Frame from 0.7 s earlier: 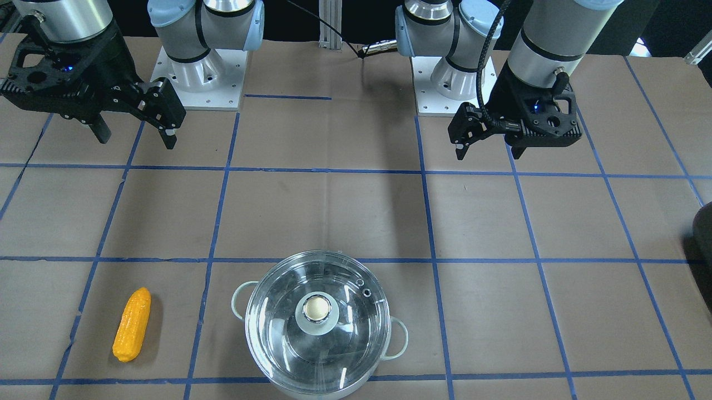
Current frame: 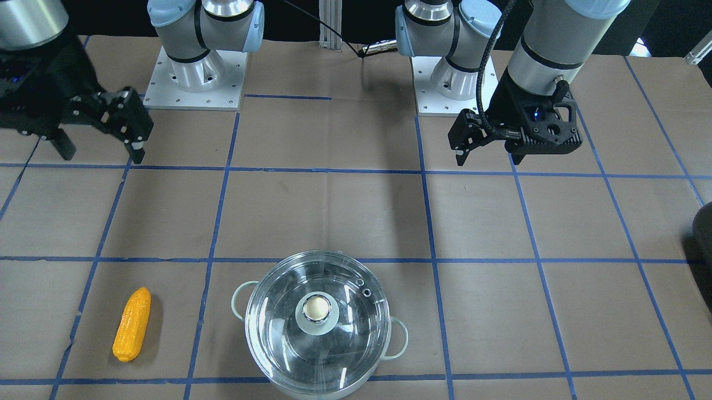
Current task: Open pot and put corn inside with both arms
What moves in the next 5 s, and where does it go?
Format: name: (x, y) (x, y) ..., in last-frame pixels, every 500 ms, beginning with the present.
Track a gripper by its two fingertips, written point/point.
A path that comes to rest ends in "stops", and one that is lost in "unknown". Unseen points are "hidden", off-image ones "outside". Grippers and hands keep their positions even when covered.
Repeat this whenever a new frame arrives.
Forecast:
yellow corn cob: (131, 324) (131, 324) (131, 324) (131, 322) (124, 286) (117, 251) (160, 248) (266, 286) (312, 315) (320, 320) (320, 320)
glass pot lid with knob: (317, 321) (317, 321) (317, 321) (317, 321) (317, 321) (317, 321) (353, 321) (434, 321) (503, 331) (510, 335) (503, 336)
robot's left gripper: (511, 162)/(461, 162) (479, 192)/(423, 189) (364, 289)/(306, 289) (339, 318)/(284, 320) (341, 316)/(287, 319) (340, 305)/(295, 308) (335, 303)/(305, 304) (442, 301)/(410, 302) (533, 320)/(507, 322) (528, 324)/(505, 326) (526, 322)/(496, 326)
robot's right gripper: (139, 160)/(75, 156) (93, 276)/(36, 271) (134, 333)/(90, 331) (148, 332)/(117, 331) (124, 316)/(105, 316) (107, 246)/(84, 245) (153, 244)/(130, 243) (266, 289)/(245, 286) (333, 324)/(314, 322) (337, 324)/(299, 322) (294, 245)/(237, 241)

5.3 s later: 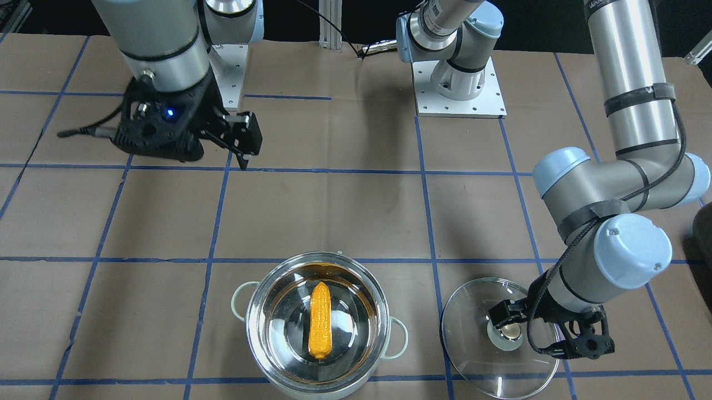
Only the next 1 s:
robot's left gripper: (539, 317)/(497, 322) (540, 258)/(490, 261) (516, 179)/(461, 177)
robot's right gripper: (249, 173)/(193, 167) (222, 132)/(167, 133) (214, 137)/(155, 138)

